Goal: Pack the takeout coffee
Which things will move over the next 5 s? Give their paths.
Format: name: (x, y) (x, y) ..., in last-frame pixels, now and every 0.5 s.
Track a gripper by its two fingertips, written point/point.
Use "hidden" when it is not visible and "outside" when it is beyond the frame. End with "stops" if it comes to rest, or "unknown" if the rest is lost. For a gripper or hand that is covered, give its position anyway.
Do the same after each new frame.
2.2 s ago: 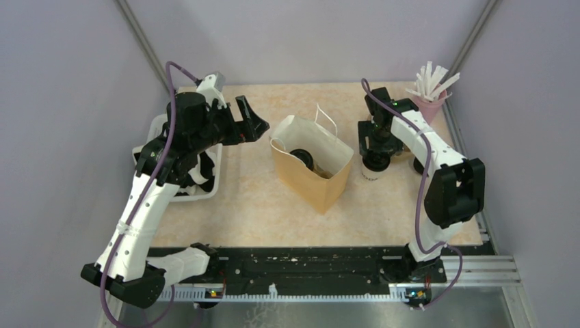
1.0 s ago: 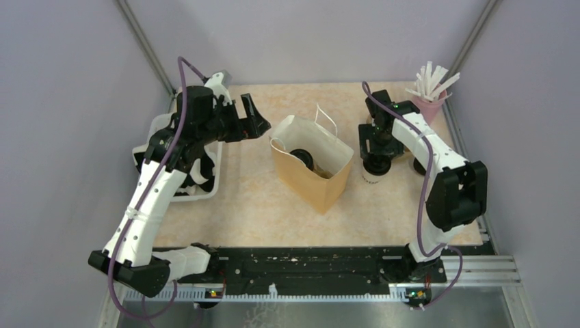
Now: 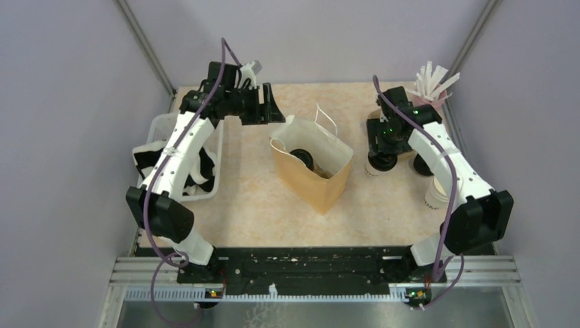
brown paper bag: (313, 163) (313, 163) (312, 162) (308, 159) (301, 161) (295, 162) (295, 160) (296, 161) (298, 165) stops
white coffee cup with black lid: (381, 162) (384, 138) (366, 118) (318, 119) (297, 155) hidden hidden hidden hidden hidden hidden
black-lidded coffee cup: (301, 161) (301, 161) (299, 160) (294, 156) (286, 159) hidden hidden hidden (291, 154) stops
robot's left gripper: (268, 122)/(284, 119) (288, 120)/(296, 121) (290, 121)/(290, 121) (279, 124)/(279, 124) (274, 129)/(274, 129) (274, 126)/(274, 126) (274, 126)/(274, 126) (272, 128)/(272, 128) (275, 132)/(275, 132) stops
robot's right gripper: (374, 155)/(394, 153) (382, 136)/(404, 133) (382, 107)/(405, 103) (321, 120)/(340, 106) (303, 157)/(319, 138) (294, 165)/(308, 144) (300, 168)/(313, 148) (308, 179)/(315, 158) (311, 182)/(318, 161) (317, 178)/(324, 158) (316, 177)/(322, 157)

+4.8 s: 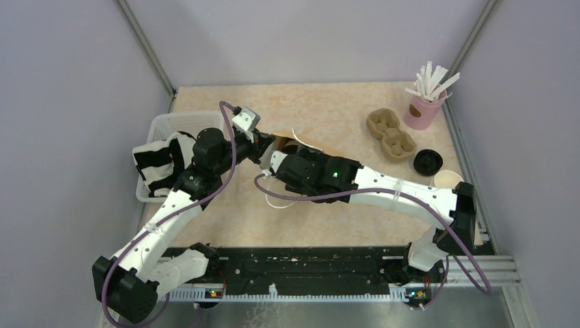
brown paper bag: (302, 165) (302, 164) (303, 163) (304, 162) (306, 162) (308, 161) (310, 160) (310, 160) (308, 159) (305, 154) (301, 148)
robot's left gripper: (275, 137)/(275, 137) (275, 138)/(275, 138) (278, 142)/(278, 142) (273, 141)/(273, 141) (276, 144)/(276, 144) (278, 146)/(278, 146) (280, 147)/(280, 147) (280, 148)/(280, 148) (281, 150)/(281, 150) (275, 148)/(275, 148) (272, 146)/(272, 146)
robot's right gripper: (317, 178)/(324, 158) (318, 173)/(323, 154) (319, 167)/(326, 148) (315, 174)/(320, 154) (316, 171)/(320, 151) (323, 166)/(329, 147) (324, 164)/(330, 145) (322, 166)/(327, 147) (320, 170)/(323, 151) (313, 170)/(316, 150) (307, 168)/(311, 149)

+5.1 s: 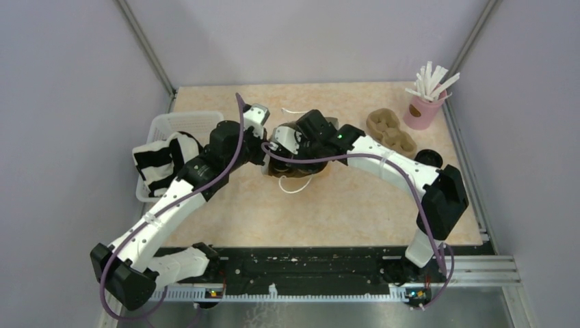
brown paper bag: (300, 147) (295, 143) (296, 147) (295, 150) (294, 152) (294, 155) (297, 157) (299, 158) stops
black-lidded coffee cup: (281, 159) (276, 155) (276, 158) (278, 160) (280, 162) (284, 163) stops
robot's right gripper: (305, 167)/(308, 149) (298, 162)/(302, 144) (303, 163)/(308, 145) (311, 167)/(316, 149) (307, 164)/(313, 147) (312, 167)/(319, 149) (317, 170)/(323, 152) (315, 172)/(321, 153) stops

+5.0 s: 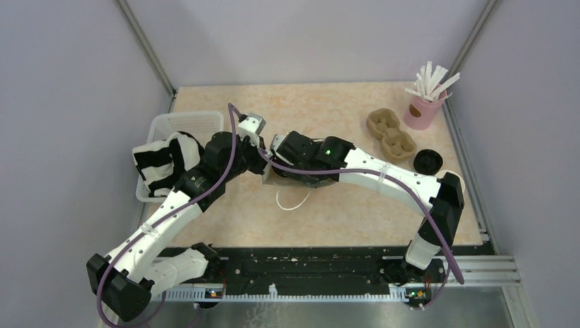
brown paper bag: (301, 162) (301, 161) (304, 159) (305, 158) (306, 158) (307, 159) (309, 159) (311, 160) (312, 158) (312, 161) (312, 170)
black-lidded coffee cup: (285, 167) (285, 167) (285, 166) (286, 165) (286, 164) (286, 164) (287, 163) (289, 164) (289, 163) (290, 169) (294, 180)
robot's right gripper: (313, 174)/(322, 155) (317, 171)/(326, 152) (320, 169)/(325, 150) (320, 165)/(323, 146) (322, 167)/(322, 147) (329, 163)/(328, 143) (330, 160)/(329, 141) (331, 162)/(331, 143) (328, 161)/(329, 143) (326, 171)/(327, 152) (325, 191)/(326, 171)

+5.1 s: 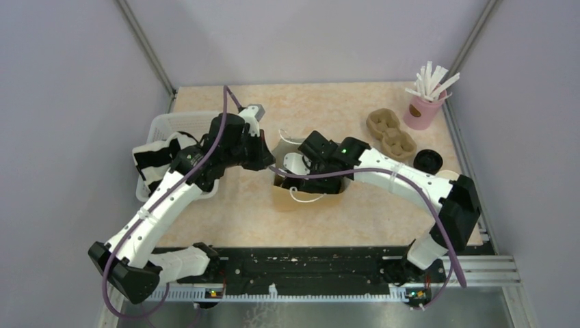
brown paper bag: (312, 172) (310, 174) (310, 176) (313, 173) (317, 166) (314, 156) stops
white coffee cup with black lid: hidden (329, 188) (329, 188) (332, 183) (333, 174) (325, 160) stops
black-lidded coffee cup: (295, 183) (296, 187) (297, 187) (302, 181) (306, 172) (302, 165) stops
robot's left gripper: (275, 160)/(275, 160) (275, 161)/(275, 161) (276, 160)/(276, 160) (278, 156)/(278, 156) (280, 151)/(280, 151) (277, 152)/(280, 152) (269, 140)/(282, 142) (263, 136)/(275, 140) (261, 136)/(274, 141) stops
robot's right gripper: (324, 192)/(326, 173) (320, 198)/(324, 170) (317, 187)/(325, 158) (319, 173)/(336, 144) (339, 118)/(371, 99) (394, 92)/(426, 94) (401, 93)/(419, 93) (397, 89)/(412, 86) (396, 92)/(408, 89) (400, 89)/(411, 85) (406, 88)/(407, 88)

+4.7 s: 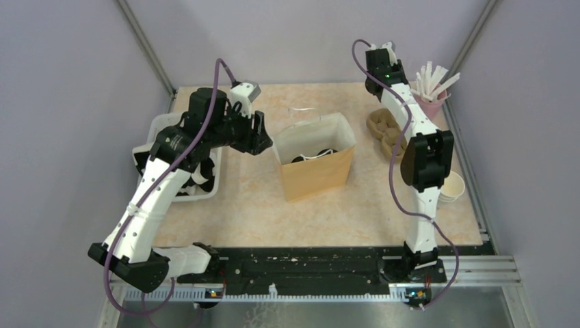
white wrapped straw: (418, 95) hidden (408, 85) (375, 110) hidden hidden hidden hidden (321, 155) stops
robot's left gripper: (258, 137)/(271, 142) (258, 137)/(271, 142) (259, 139)/(274, 143) (258, 132)/(275, 132) (256, 138)/(272, 135) (260, 131)/(277, 129) (263, 130)/(281, 132) (261, 133)/(279, 137) (264, 127)/(283, 135) (251, 128)/(273, 138) (244, 127)/(269, 137)
robot's right gripper: (404, 89)/(409, 87) (409, 87)/(410, 87) (422, 74)/(423, 74) (397, 105)/(397, 105) (363, 126)/(363, 126) (341, 117)/(342, 117) (311, 125)/(313, 124) (304, 126)/(321, 121) (396, 99)/(421, 104) (447, 94)/(467, 103) (444, 94)/(452, 98)

